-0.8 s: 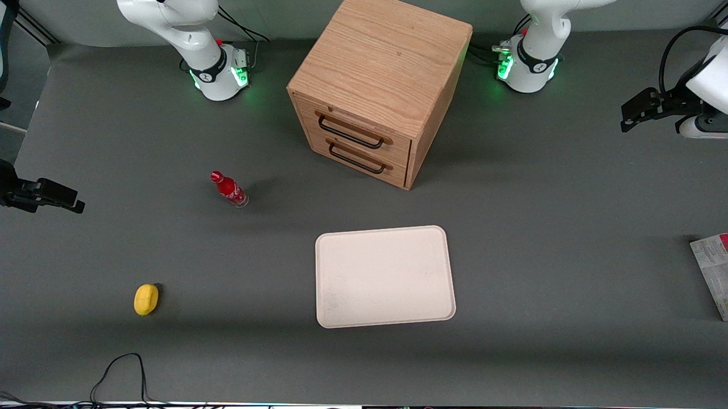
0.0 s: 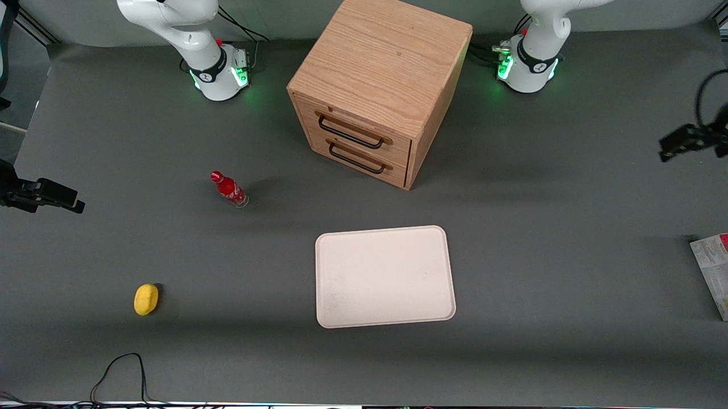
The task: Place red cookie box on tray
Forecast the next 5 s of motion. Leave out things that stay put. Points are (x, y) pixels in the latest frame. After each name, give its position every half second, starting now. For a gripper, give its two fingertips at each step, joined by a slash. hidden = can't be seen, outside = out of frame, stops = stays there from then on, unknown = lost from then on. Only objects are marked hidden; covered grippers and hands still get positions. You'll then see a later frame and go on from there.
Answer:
red cookie box: (719, 276) (719, 276) (719, 276) (719, 276) (718, 277) (713, 280) (652, 286) (538, 286) (469, 278) (449, 272) (441, 269)
right gripper: (662, 160)/(660, 152) outside outside outside (723, 274)/(727, 274) (720, 275)/(726, 275) (653, 279)/(665, 278) (529, 278)/(542, 277) (460, 272)/(472, 271) (441, 269)/(453, 267) (434, 266)/(447, 265)

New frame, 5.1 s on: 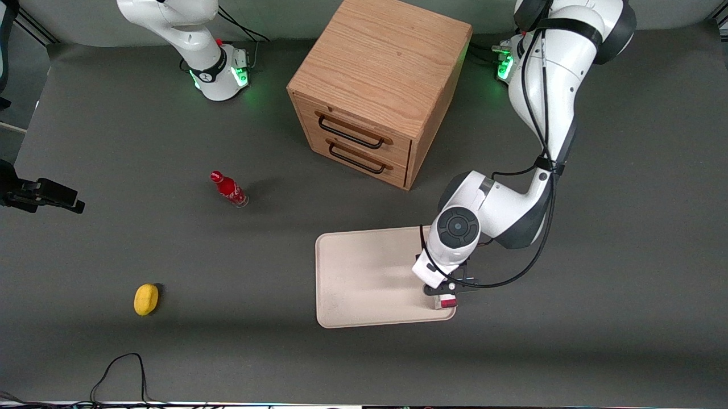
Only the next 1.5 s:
right gripper: (433, 266)/(446, 265) (427, 266)/(451, 263) (507, 252)/(519, 245) (586, 238)/(586, 227)

